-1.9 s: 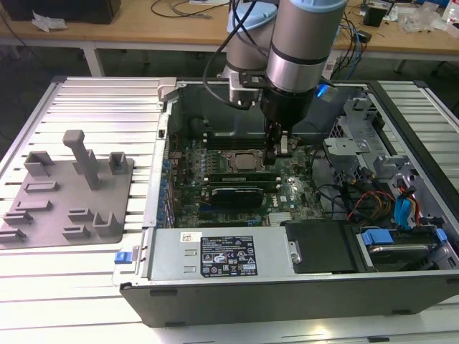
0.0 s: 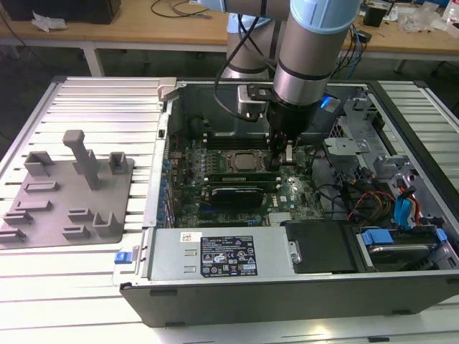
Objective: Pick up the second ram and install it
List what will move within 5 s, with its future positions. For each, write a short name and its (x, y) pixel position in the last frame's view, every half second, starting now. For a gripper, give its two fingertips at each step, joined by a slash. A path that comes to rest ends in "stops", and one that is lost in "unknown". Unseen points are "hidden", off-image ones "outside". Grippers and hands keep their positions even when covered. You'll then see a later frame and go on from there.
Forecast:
gripper: (271, 175)/(271, 175) (271, 176)/(271, 176) (270, 178)/(270, 178) (270, 179)/(270, 179) (270, 179)/(270, 179) (270, 179)/(270, 179) (271, 174)/(271, 174) (271, 173)/(271, 173) (262, 173)/(262, 173) (249, 174)/(249, 174) (238, 174)/(238, 174)

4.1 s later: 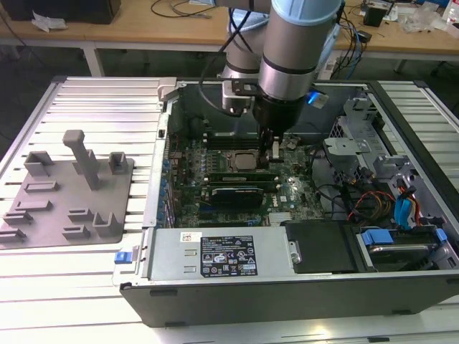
gripper: (260, 174)/(260, 174) (246, 174)/(246, 174) (236, 174)/(236, 174) (234, 174)/(234, 174) (231, 176)/(231, 176) (230, 177)/(230, 177) (230, 179)/(230, 179) (229, 180)/(229, 180) (229, 180)/(229, 180) (229, 180)/(229, 180) (230, 173)/(230, 173)

